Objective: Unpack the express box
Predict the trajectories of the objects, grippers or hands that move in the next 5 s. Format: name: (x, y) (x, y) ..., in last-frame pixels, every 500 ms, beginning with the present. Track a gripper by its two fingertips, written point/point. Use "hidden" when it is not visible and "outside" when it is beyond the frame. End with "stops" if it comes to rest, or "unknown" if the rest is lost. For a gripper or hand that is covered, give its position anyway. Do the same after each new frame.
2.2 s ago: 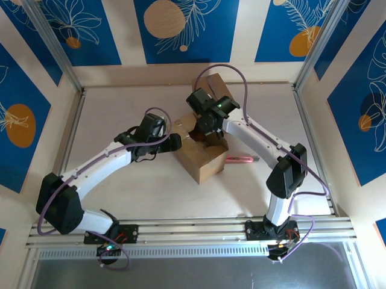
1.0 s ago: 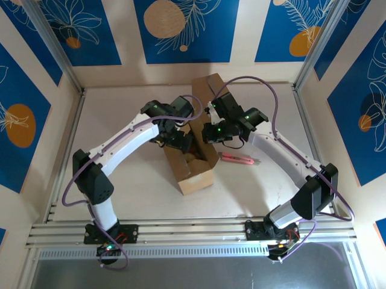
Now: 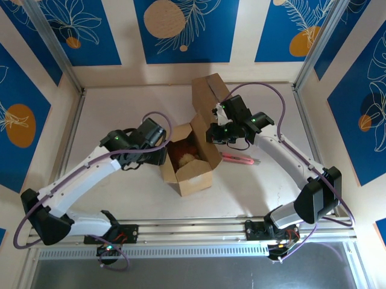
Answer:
robot's left gripper: (144, 151)/(161, 155) (172, 116)/(184, 126) (177, 123)/(190, 140) (175, 123)/(187, 141) (174, 124)/(179, 133) (174, 127)/(174, 127) (171, 121)/(171, 122) (169, 124)/(170, 124) (169, 127)/(169, 128) (170, 125)/(170, 126) (171, 124)/(171, 124)
robot's right gripper: (207, 138)/(207, 138) (207, 138)/(207, 138) (209, 138)/(209, 138) (208, 138)/(208, 138) (208, 138)/(208, 138) (208, 139)/(209, 139) (207, 143)/(213, 140) (184, 156)/(184, 156) (187, 152)/(187, 152) (189, 155)/(189, 155) (184, 163)/(184, 163)

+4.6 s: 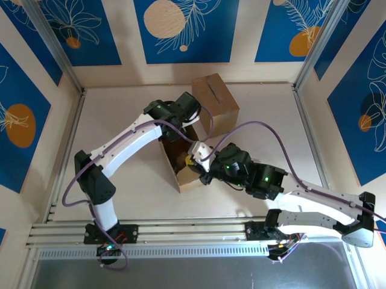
robot's left gripper: (170, 125)/(170, 125) (171, 124)/(171, 125) (170, 125)/(170, 126) (169, 125)/(169, 125) (169, 126)/(170, 126) (172, 128)/(172, 128) (172, 128)/(172, 128) (171, 128)/(171, 128) (170, 124)/(170, 125) (167, 123)/(168, 123) (163, 119)/(163, 120)
robot's right gripper: (187, 159)/(187, 159) (183, 163)/(183, 163) (181, 152)/(181, 152) (183, 150)/(183, 150) (180, 153)/(186, 148) (186, 156)/(191, 152) (189, 167)/(194, 160) (188, 166)/(191, 159) (189, 162)/(193, 155) (182, 158)/(194, 149) (177, 160)/(190, 152)

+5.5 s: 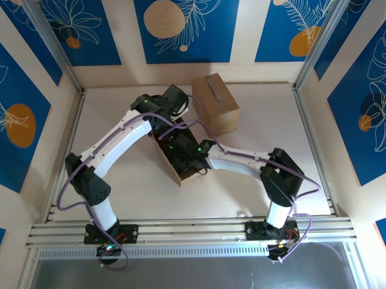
open-flapped cardboard box: (179, 151) (182, 156) (177, 155) (171, 151) (160, 137) (149, 116) (146, 106) (147, 105) stops
brown plush toy: (178, 148) (179, 152) (177, 143) (181, 128) (219, 104) (258, 94) (266, 107) (266, 114) (265, 116) stops
robot's left gripper: (163, 123)/(163, 123) (167, 130)/(167, 130) (154, 131)/(154, 132) (146, 129)/(146, 129) (131, 124)/(131, 124) (120, 102)/(120, 102) (112, 102)/(112, 102) (119, 99)/(128, 99) (107, 85)/(130, 83) (126, 94)/(151, 96) (156, 139)/(170, 141)
robot's right gripper: (184, 157)/(185, 157) (191, 165)/(192, 164) (190, 150)/(192, 149) (192, 146)/(193, 145) (231, 117)/(233, 116) (266, 103)/(268, 104) (272, 116)/(273, 117) (270, 119)/(273, 121) (259, 106)/(278, 114) (229, 79)/(247, 82) (213, 90)/(227, 95)

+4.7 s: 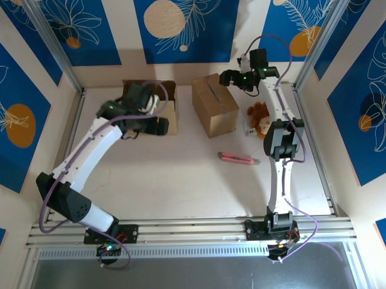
open-flapped cardboard box: (150, 108) (150, 104) (148, 100) (146, 100) (143, 99) stops
taped cardboard box: (215, 105) (208, 115) (200, 125) (191, 136) (183, 147) stops
pink utility knife: (239, 158) (239, 158) (239, 158) (238, 159) (238, 160) (238, 160) (238, 160) (238, 160) (238, 160) (238, 159) (237, 149)
robot's left gripper: (144, 124)/(163, 127) (160, 138)/(174, 140) (152, 128)/(165, 128) (147, 130)/(159, 129) (125, 135)/(141, 134) (123, 136)/(140, 135) (149, 118)/(165, 117) (149, 118)/(166, 118) (145, 120)/(162, 121) (144, 122)/(161, 123) (154, 127)/(171, 130)
robot's right gripper: (221, 81)/(237, 85) (210, 98)/(224, 104) (198, 116)/(211, 120) (188, 132)/(202, 133) (180, 140)/(194, 139) (190, 127)/(209, 127) (227, 150)/(245, 164) (224, 158)/(237, 174) (223, 157)/(234, 171) (229, 166)/(232, 169) (228, 159)/(233, 163)

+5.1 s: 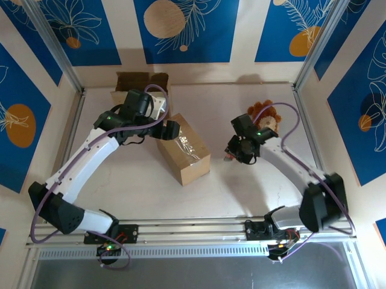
pink utility knife: (237, 147) (226, 131) (215, 134) (213, 133) (213, 124) (213, 117) (211, 119) (212, 118) (206, 108) (195, 110) (187, 118)
robot's left gripper: (160, 127)/(178, 131) (193, 122)/(208, 124) (204, 123)/(217, 124) (214, 123)/(215, 123) (214, 111)/(214, 112) (215, 106)/(216, 106) (213, 106)/(213, 106) (211, 106)/(212, 106) (166, 104)/(181, 102) (144, 135)/(160, 129) (151, 137)/(163, 131)
robot's right gripper: (230, 152)/(235, 156) (224, 147)/(229, 147) (215, 150)/(220, 149) (211, 149)/(216, 148) (215, 133)/(220, 129) (204, 130)/(204, 125) (205, 125)/(205, 122) (205, 123)/(205, 122) (203, 111)/(204, 111) (192, 116)/(195, 115) (186, 125)/(189, 124)

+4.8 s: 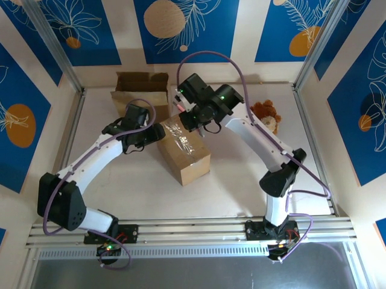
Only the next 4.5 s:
pink utility knife: (188, 117) (186, 119) (184, 121) (182, 125) (181, 129) (180, 130) (180, 132) (179, 135) (179, 138) (181, 142)
robot's left gripper: (148, 139)/(161, 133) (154, 139)/(165, 133) (159, 142)/(168, 135) stops
robot's right gripper: (188, 122)/(191, 121) (185, 127)/(188, 125) (183, 127)/(186, 125) (180, 133)/(183, 131) (181, 134)/(184, 133) (181, 135)/(184, 134) (181, 136)/(183, 135) (180, 139)/(183, 137) (181, 142)/(184, 140) (185, 147)/(187, 145)

